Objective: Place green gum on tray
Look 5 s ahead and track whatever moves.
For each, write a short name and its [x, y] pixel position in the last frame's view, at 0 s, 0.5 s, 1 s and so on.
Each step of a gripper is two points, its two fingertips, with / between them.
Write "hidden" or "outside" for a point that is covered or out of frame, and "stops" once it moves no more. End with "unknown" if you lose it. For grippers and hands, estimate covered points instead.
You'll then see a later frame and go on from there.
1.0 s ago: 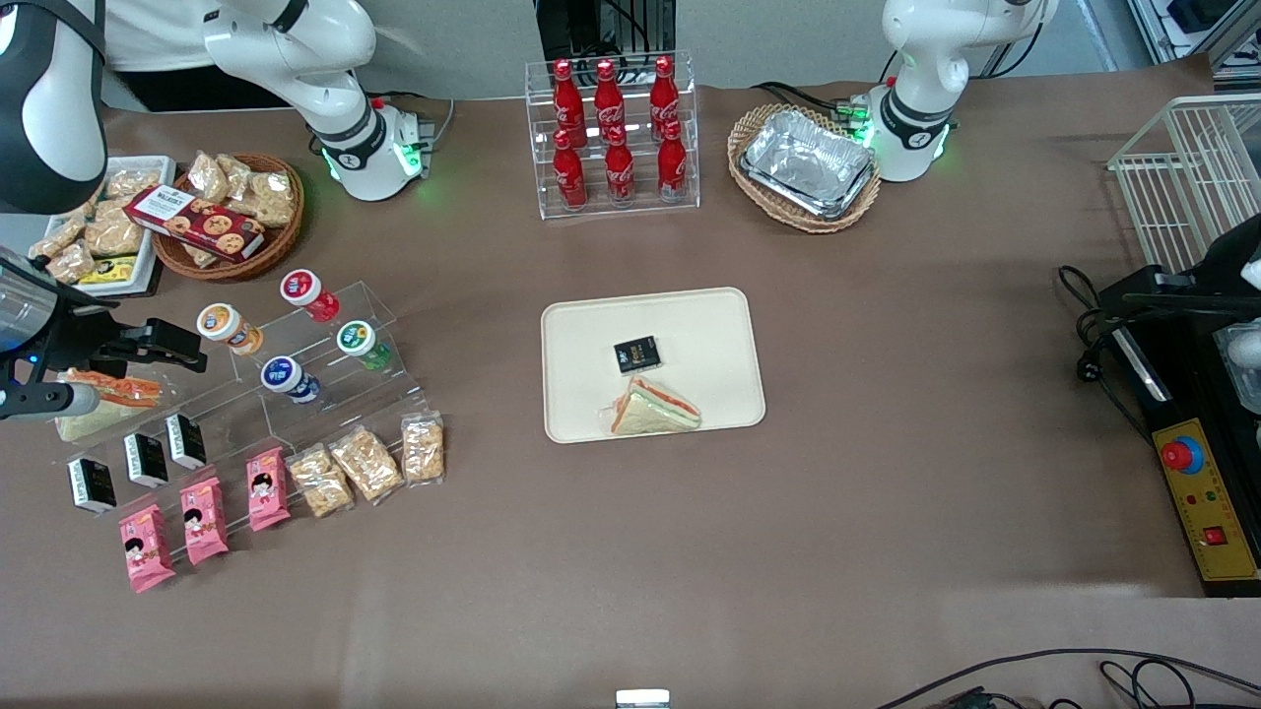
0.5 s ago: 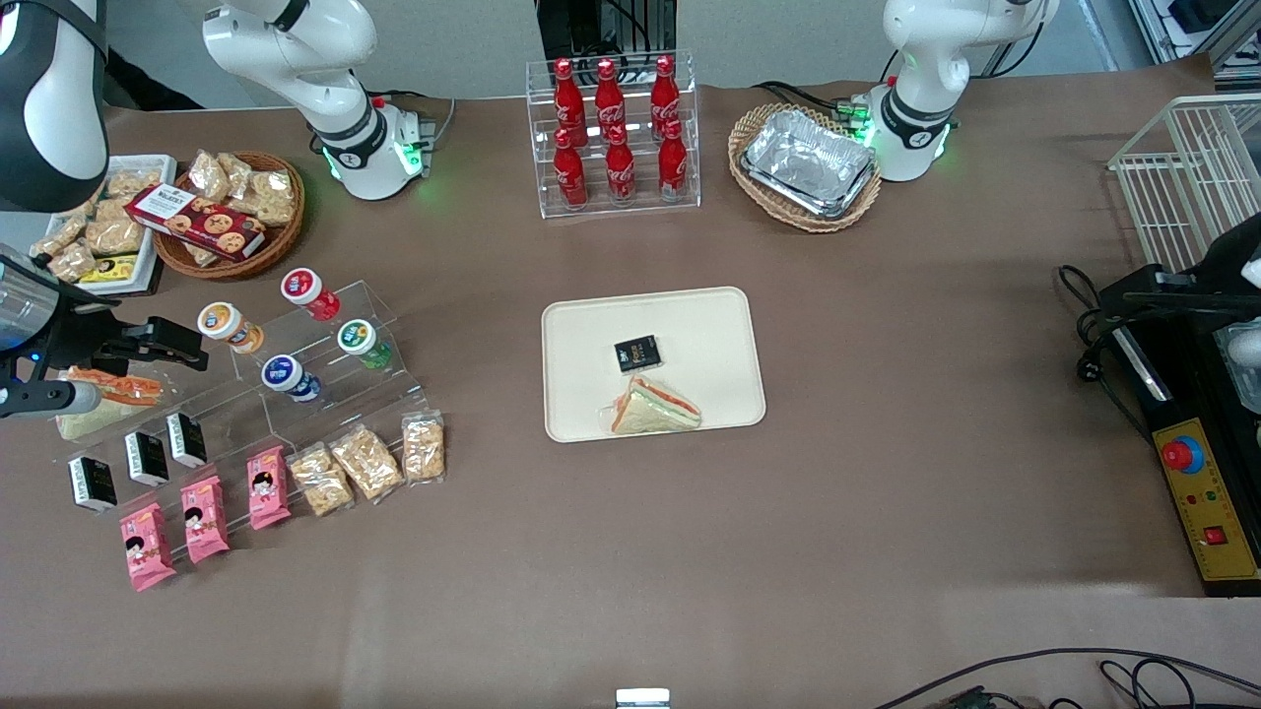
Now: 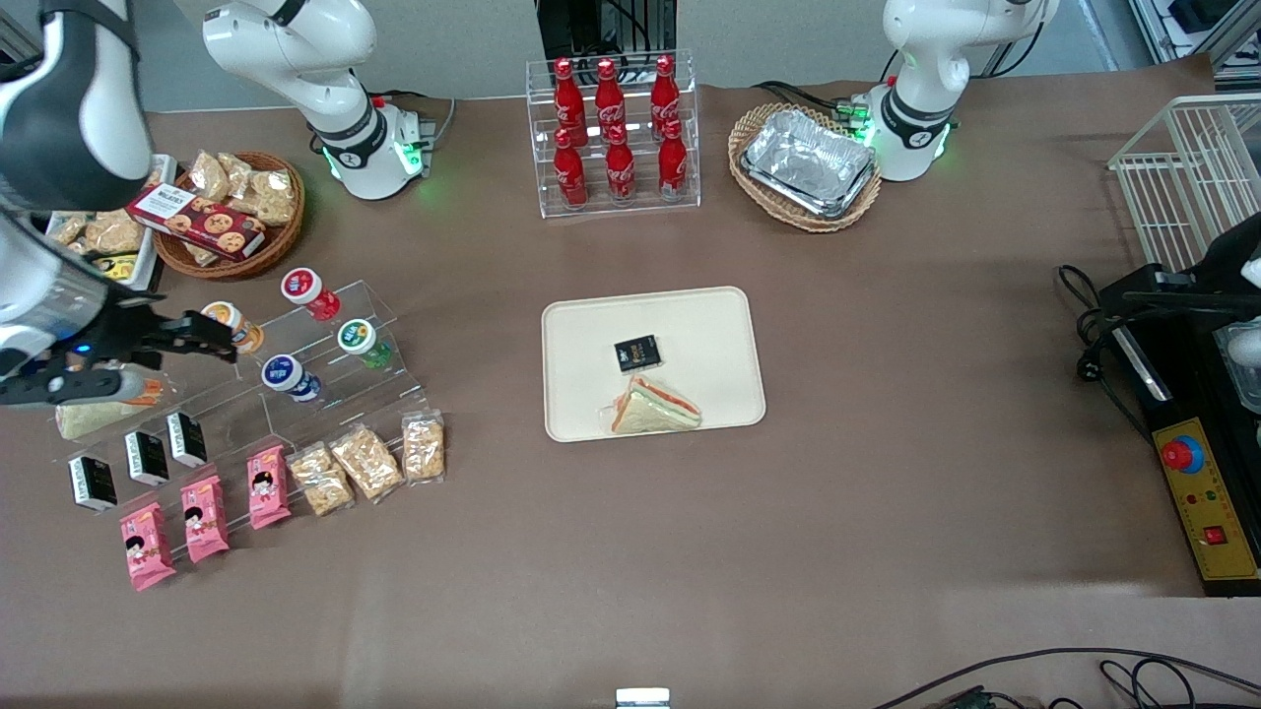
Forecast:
green gum bottle: [365, 345] [365, 345] [365, 345] [365, 345] [365, 345] [365, 345] [365, 345] [365, 345] [354, 346] [313, 341] [301, 334]
gripper: [162, 364]/[232, 357] [226, 358]/[289, 352] [283, 356]/[340, 354] [309, 348]/[364, 346] [325, 348]/[379, 344] [328, 346]/[382, 341] [338, 342]/[391, 336] [351, 342]/[384, 339] [339, 343]/[373, 339] [286, 332]/[326, 328] [264, 328]/[308, 321]

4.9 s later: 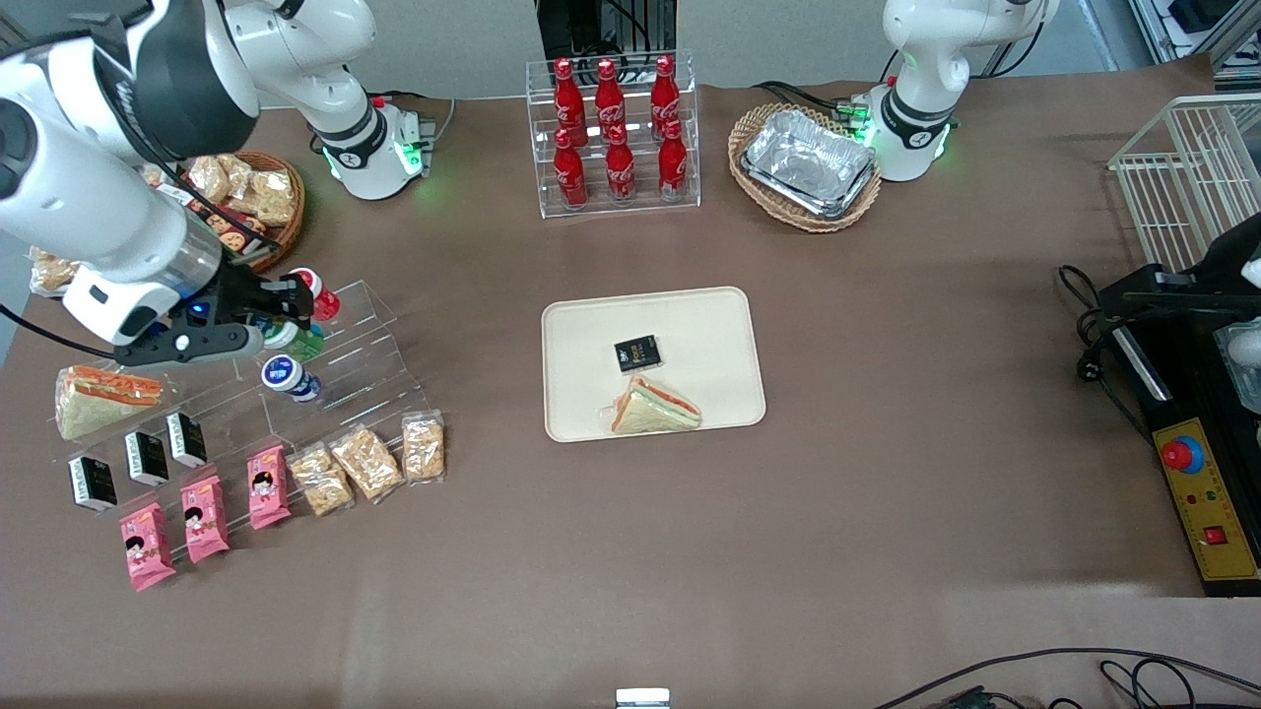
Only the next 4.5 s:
green gum bottle: [294, 337] [324, 326] [423, 302] [500, 310] [564, 318] [583, 322] stops
gripper: [265, 331]/[308, 324] [296, 318]/[338, 312] [401, 288]/[440, 292] [506, 307]/[538, 316] [552, 303]/[580, 314] [572, 313]/[598, 325] [568, 313]/[601, 328] [564, 313]/[605, 333] [519, 284]/[572, 307] [368, 278]/[435, 284]

